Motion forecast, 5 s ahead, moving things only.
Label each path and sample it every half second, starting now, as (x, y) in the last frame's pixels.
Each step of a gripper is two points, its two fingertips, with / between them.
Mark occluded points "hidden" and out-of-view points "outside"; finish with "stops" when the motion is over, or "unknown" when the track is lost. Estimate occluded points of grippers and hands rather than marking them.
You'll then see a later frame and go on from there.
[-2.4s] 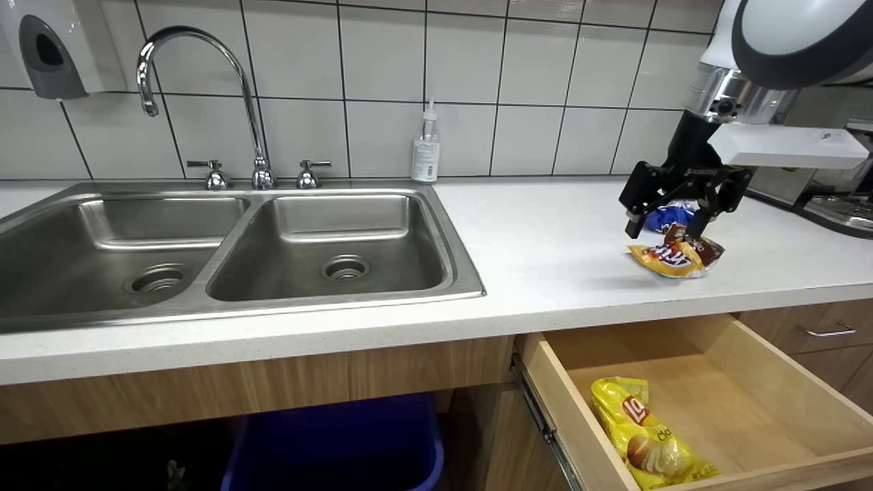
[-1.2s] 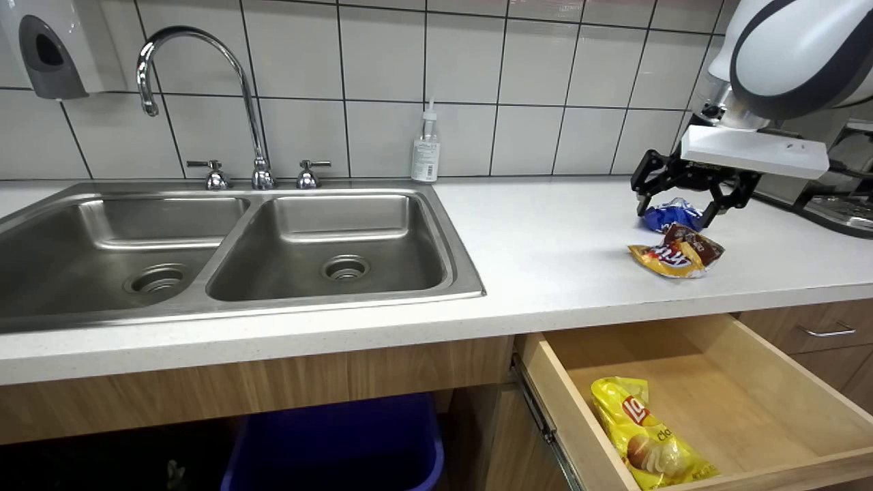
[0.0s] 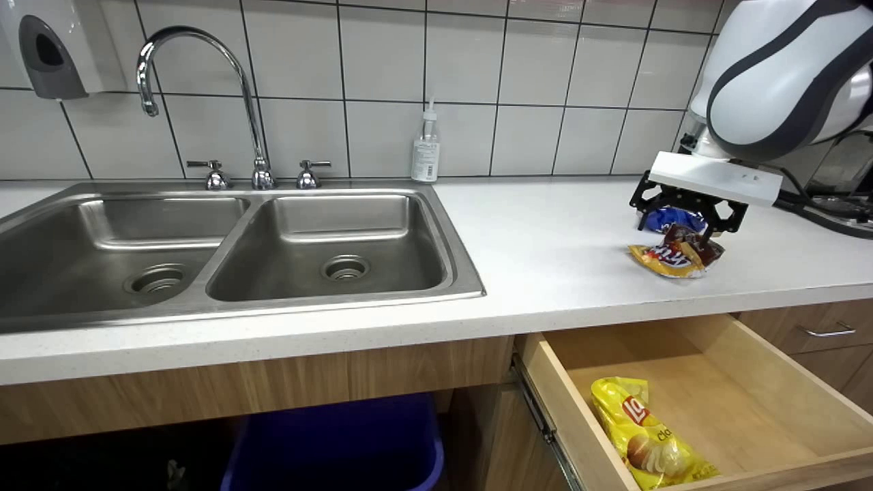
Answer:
brown and orange Fritos bag: (675, 254) (675, 254) (675, 254) (665, 250) (662, 248) (659, 246) (659, 237) (672, 236) (691, 250) (709, 264) (722, 286)
gripper: (699, 244)/(643, 229) (692, 244)/(637, 230) (686, 244)/(636, 232) (668, 244)/(649, 239) (658, 241)/(658, 241) (653, 239)/(653, 239) (652, 228)/(651, 228) (668, 224)/(667, 224) (687, 233)/(687, 233) (702, 252)/(702, 252) (714, 276)/(713, 276)

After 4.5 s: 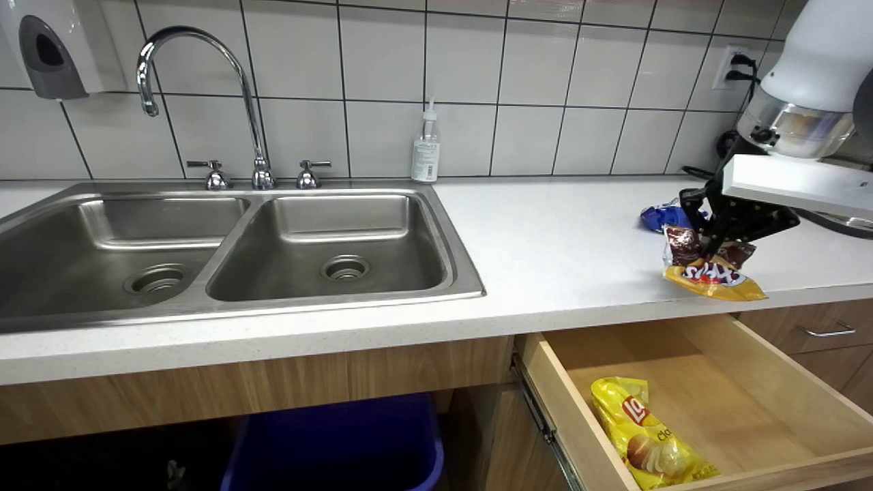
brown and orange Fritos bag: (711, 265) (723, 289) (736, 318) (744, 335) (729, 367) (715, 398) (704, 421) stops
gripper: (703, 254)/(702, 254) (715, 278)/(714, 278) (728, 306)/(727, 306) (734, 319)/(733, 319) (735, 333)/(734, 333) (748, 345)/(725, 342) (770, 338)/(702, 332) (766, 316)/(689, 308) (749, 278)/(676, 268) (747, 241)/(679, 233) (737, 213)/(674, 205)

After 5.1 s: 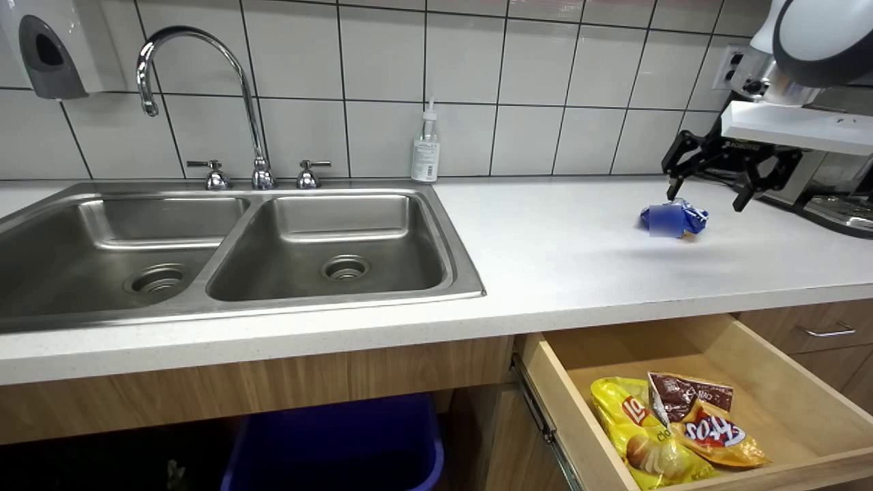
gripper: (734, 207)/(673, 199) (726, 193)/(669, 184) (722, 183)/(668, 174) (719, 181)/(667, 172) (716, 188)/(667, 181) (709, 198)/(661, 192) (705, 203)/(657, 197) (691, 206)/(663, 203) (676, 204)/(676, 204) (676, 203)/(676, 203) (677, 194)/(677, 194)

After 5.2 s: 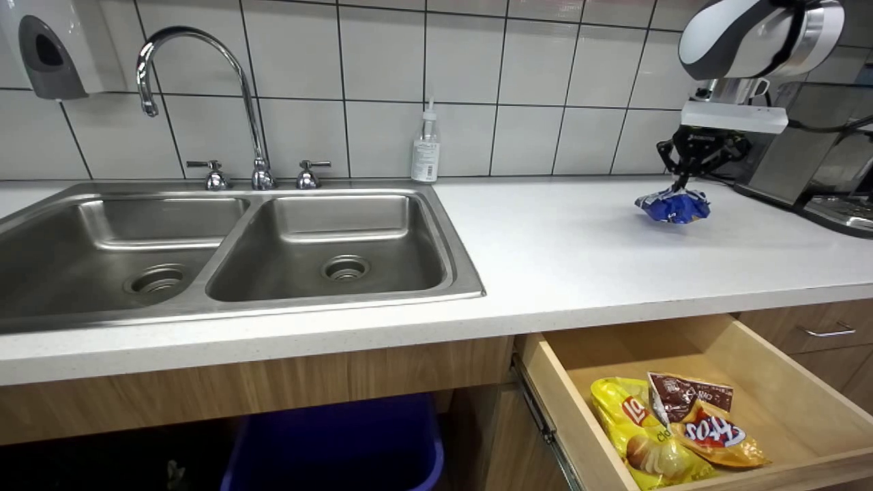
blue chip bag: (674, 206) (676, 208) (681, 215) (700, 233) (719, 251) (741, 278) (759, 307) (773, 331) (781, 348) (784, 358) (781, 362)
gripper: (679, 192)/(679, 192) (682, 193)/(681, 192) (686, 200)/(686, 200) (701, 215)/(700, 215) (725, 233)/(724, 233) (747, 258)/(746, 258) (766, 288)/(765, 288) (778, 310)/(777, 310) (786, 328)/(785, 328) (787, 340)/(787, 340) (783, 343)/(782, 343)

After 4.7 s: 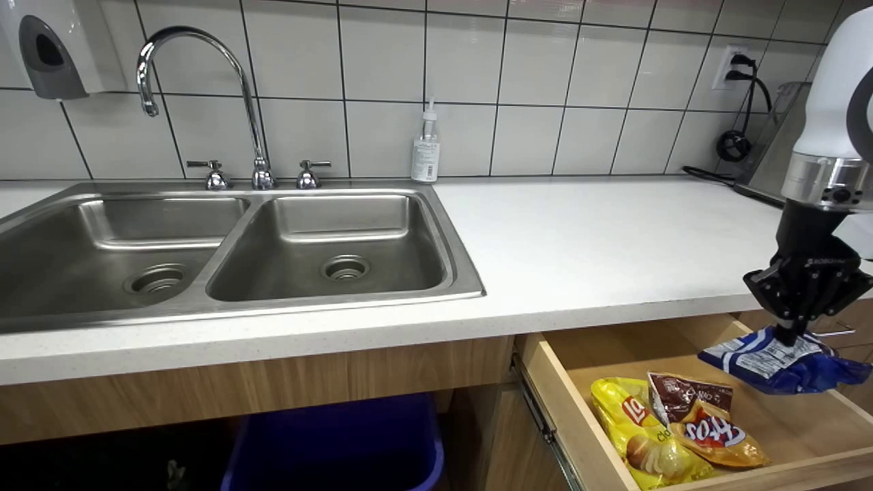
blue chip bag: (784, 361) (779, 367) (775, 426) stops
gripper: (786, 342)/(785, 342) (784, 343)/(776, 343) (802, 335)/(755, 339) (815, 331)/(748, 339) (826, 344)/(759, 353) (841, 365)/(774, 375) (849, 380)/(782, 394) (855, 400)/(786, 414) outside/(801, 440) outside/(820, 471) outside

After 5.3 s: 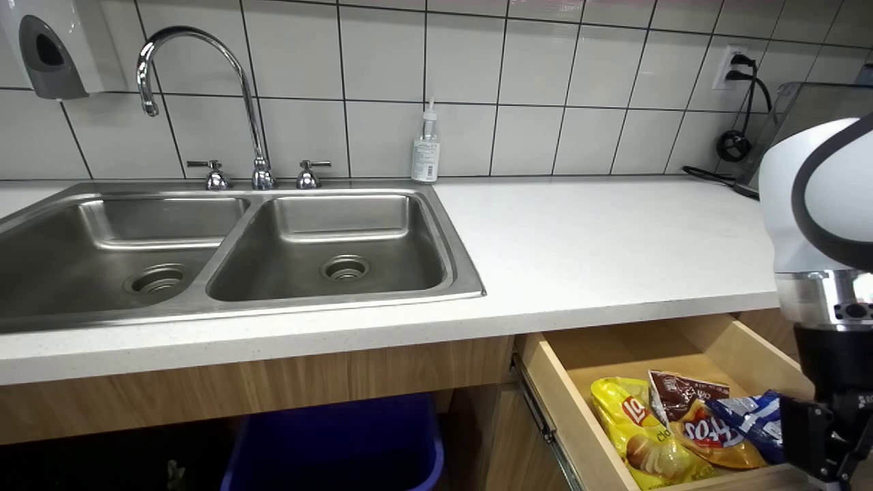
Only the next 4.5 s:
brown and orange Fritos bag: (704, 421) (704, 421) (699, 415) (690, 405) (680, 394) (670, 384) (657, 372) (649, 363) (642, 356) (635, 349)
blue chip bag: (775, 426) (775, 426) (768, 420) (755, 408) (743, 397) (730, 386) (715, 373) (704, 364) (696, 357) (688, 351)
yellow Lay's bag: (644, 435) (644, 435) (639, 429) (630, 417) (621, 404) (612, 393) (602, 379) (594, 369) (588, 362) (583, 356)
wooden drawer: (709, 413) (709, 413) (705, 412) (697, 408) (689, 404) (680, 401) (669, 397) (661, 393) (655, 389) (650, 386)
gripper: outside outside outside (863, 475)/(790, 488) (846, 454)/(775, 466) (829, 435)/(762, 448) (808, 414)/(746, 428) (792, 400)/(733, 413) (782, 392)/(724, 405) (769, 382)/(714, 394)

